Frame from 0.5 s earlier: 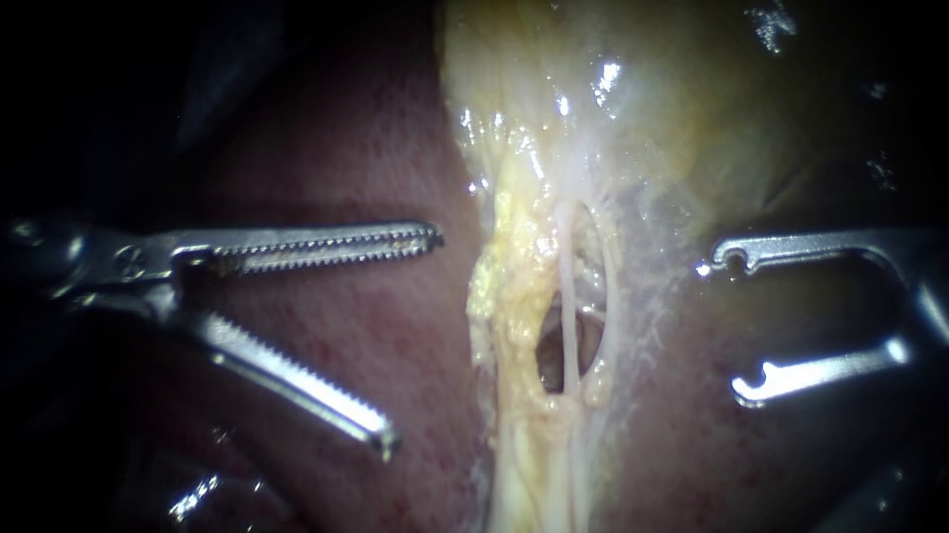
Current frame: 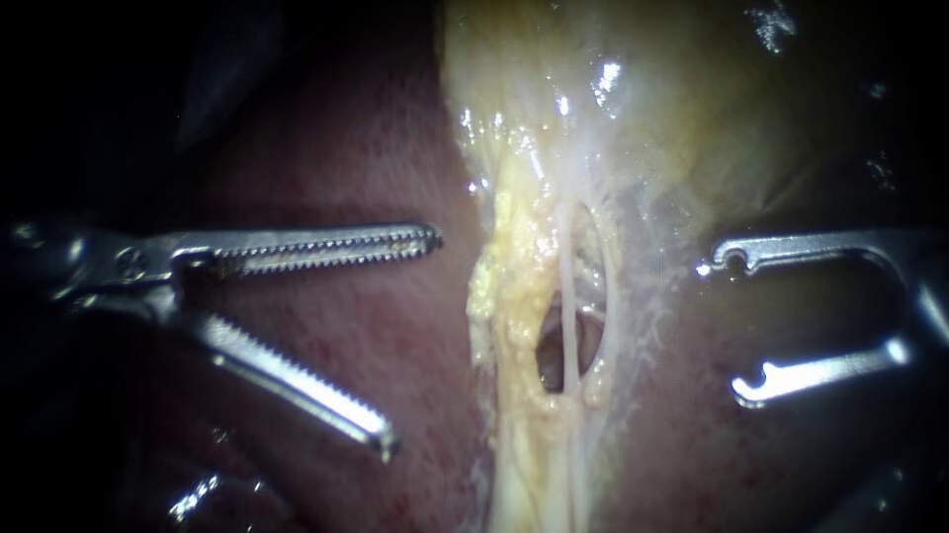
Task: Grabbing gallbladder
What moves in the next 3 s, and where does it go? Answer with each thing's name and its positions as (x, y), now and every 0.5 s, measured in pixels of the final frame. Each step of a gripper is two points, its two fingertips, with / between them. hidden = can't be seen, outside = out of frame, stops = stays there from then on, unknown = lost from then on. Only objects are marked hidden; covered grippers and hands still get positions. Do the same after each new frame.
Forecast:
left gripper: (439, 237)/(393, 450) (462, 231)/(441, 413) (486, 234)/(476, 389) (516, 245)/(523, 354) (529, 252)/(544, 309) (527, 266)/(528, 290) (523, 266)/(523, 290)

